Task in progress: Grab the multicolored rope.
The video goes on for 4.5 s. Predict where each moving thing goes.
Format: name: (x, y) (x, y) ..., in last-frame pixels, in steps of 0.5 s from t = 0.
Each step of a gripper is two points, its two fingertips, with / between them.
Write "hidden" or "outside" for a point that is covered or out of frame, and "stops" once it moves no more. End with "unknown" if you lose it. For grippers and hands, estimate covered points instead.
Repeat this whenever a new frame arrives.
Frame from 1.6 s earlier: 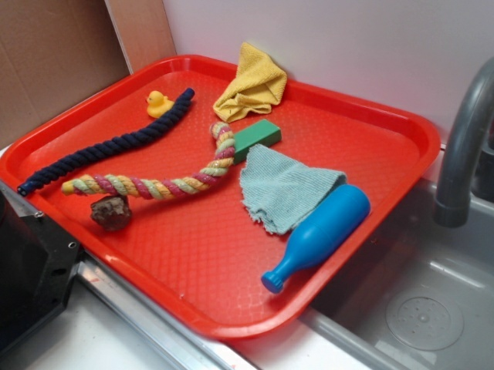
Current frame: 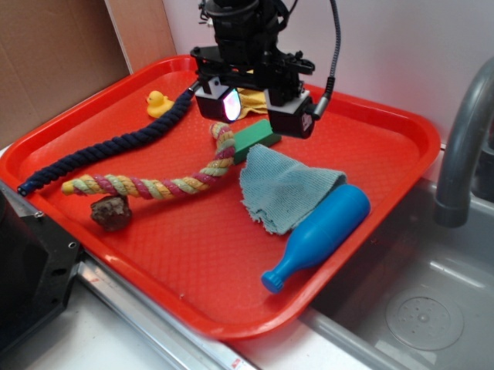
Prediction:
multicolored rope: (171, 183) (171, 183) (171, 183) (171, 183) (171, 183) (171, 183) (171, 184) (172, 183) (178, 174) (182, 94)
robot's right gripper: (230, 117)/(287, 125) (207, 115)/(261, 116) (231, 99)/(282, 100) (235, 94)/(287, 95) (232, 117)/(285, 122) (225, 138)/(281, 146) (210, 166)/(262, 180) (216, 169)/(260, 183) (224, 149)/(248, 157) (201, 32)/(226, 34)

